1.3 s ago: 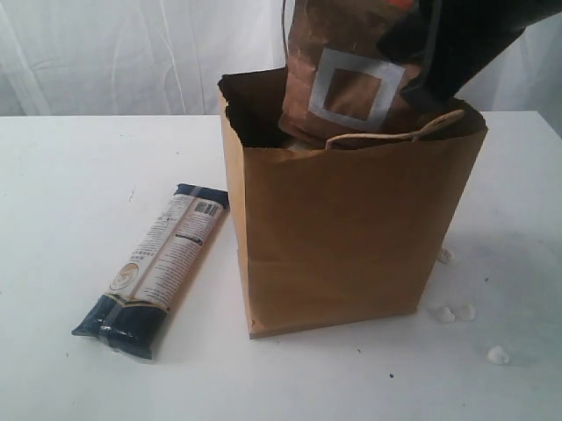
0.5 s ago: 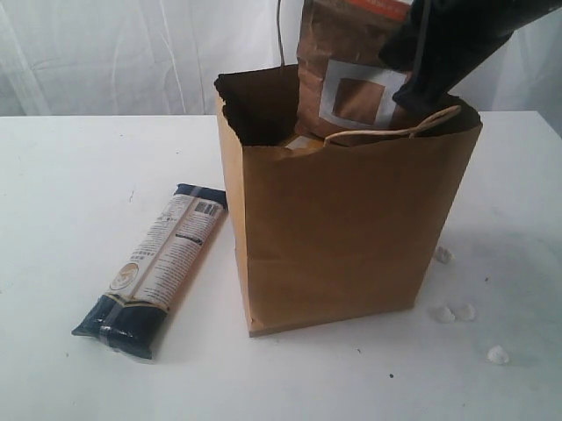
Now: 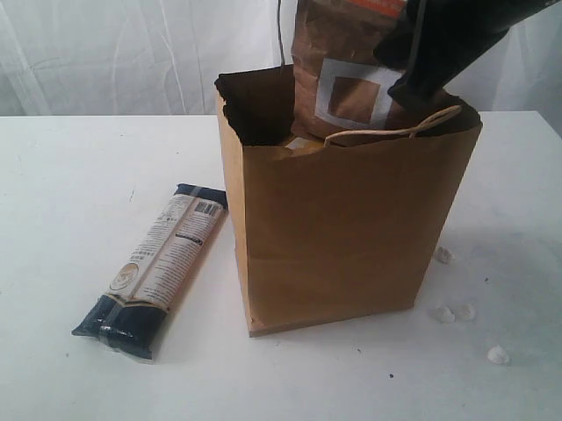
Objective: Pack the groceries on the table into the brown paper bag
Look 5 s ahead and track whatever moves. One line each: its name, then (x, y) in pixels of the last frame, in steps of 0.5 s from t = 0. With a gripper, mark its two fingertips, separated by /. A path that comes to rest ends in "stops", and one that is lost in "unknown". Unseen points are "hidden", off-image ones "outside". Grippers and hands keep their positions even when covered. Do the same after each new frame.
brown pouch with orange label: (361, 73) (353, 76) (346, 79) (338, 82) (336, 92) (331, 104) (321, 120) (313, 132) stops
robot's right gripper: (382, 57)/(386, 50) (364, 56)/(369, 49) (359, 64)/(363, 56) (340, 75)/(376, 26) (367, 1)/outside outside outside (391, 53)/(424, 22) (350, 118)/(378, 93) (370, 94)/(406, 74) (406, 97)/(452, 80)

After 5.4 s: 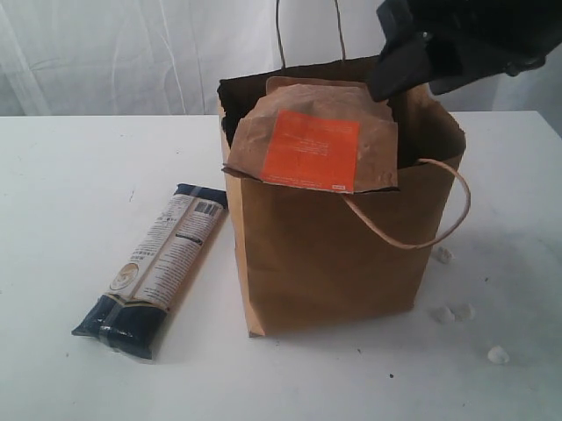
brown pouch with orange label: (314, 137) (314, 137) (314, 135) (311, 129) stops
robot's right gripper: (372, 88)/(428, 83) (357, 96)/(411, 98) (344, 129)/(394, 135) (347, 110)/(370, 114) (340, 106)/(378, 106) (367, 72)/(416, 67) outside outside outside (549, 331)/outside (502, 350)/(545, 340)

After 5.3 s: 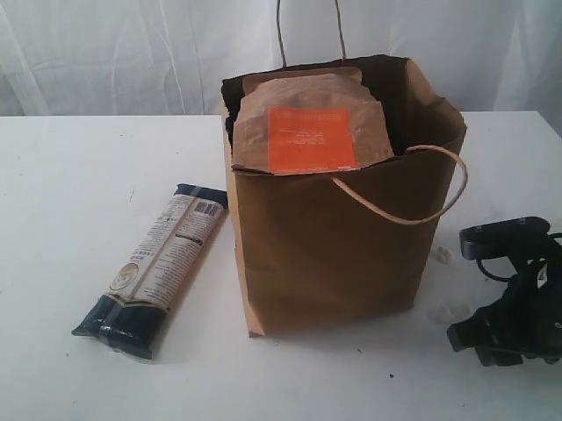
robot's right gripper: (480, 359)/(521, 351) (484, 371)/(508, 366) (489, 359)/(495, 358) (515, 357)/(522, 356) outside outside (545, 38)/(554, 36) (438, 78)/(446, 75) (410, 113)/(420, 109) (391, 98)/(434, 82) outside

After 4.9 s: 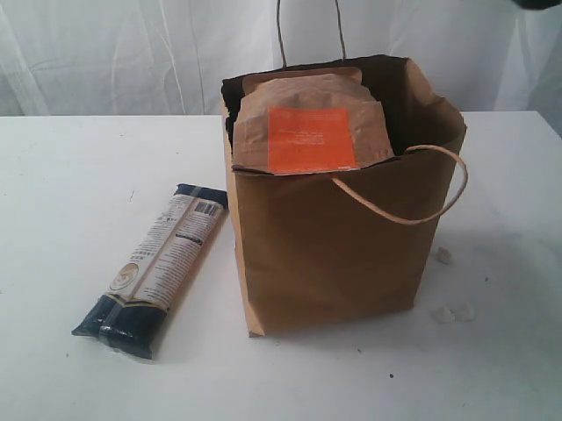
robot's right gripper: outside outside outside (520, 214)/outside (534, 210)/outside (495, 251)/(537, 252) (468, 263)/(501, 253) (435, 251)/(468, 243) (427, 251)/(460, 247) (423, 255)/(454, 253) (436, 254)/(443, 255)

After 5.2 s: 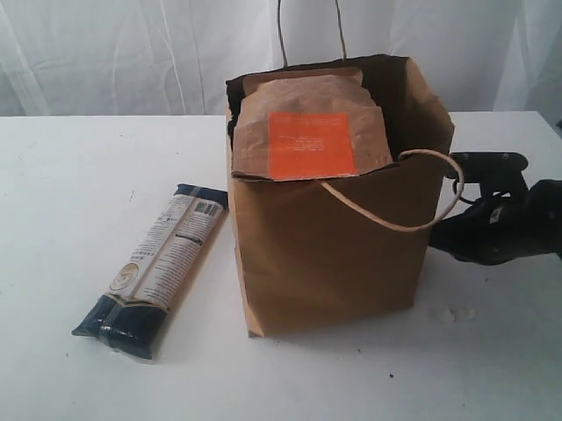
robot's right gripper: (448, 247)/(455, 247) (486, 235)/(493, 235) (534, 146)/(542, 146) outside outside (384, 47)/(392, 43) (392, 61)/(400, 57) (376, 76)/(421, 55) outside outside outside

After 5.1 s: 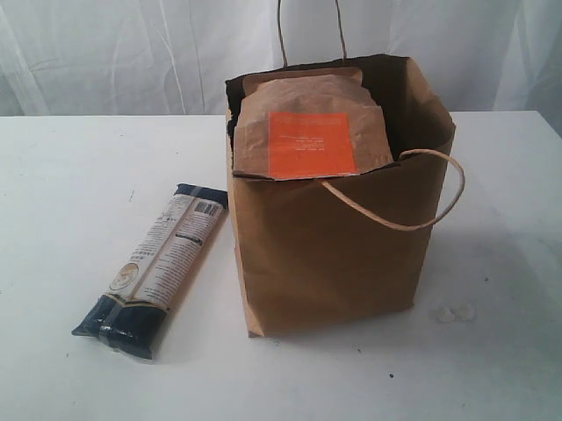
white garlic clove: (465, 312) (465, 312) (465, 312) hidden hidden hidden hidden hidden hidden hidden (475, 19)
robot's right gripper: outside (501, 284)/(550, 264) (499, 278)/(548, 276) (466, 316)/(509, 309) (453, 312)/(493, 307) (455, 312)/(495, 309) (465, 318)/(482, 316) (481, 296)/(488, 296) (540, 220)/(549, 219) outside (427, 59)/(435, 56)

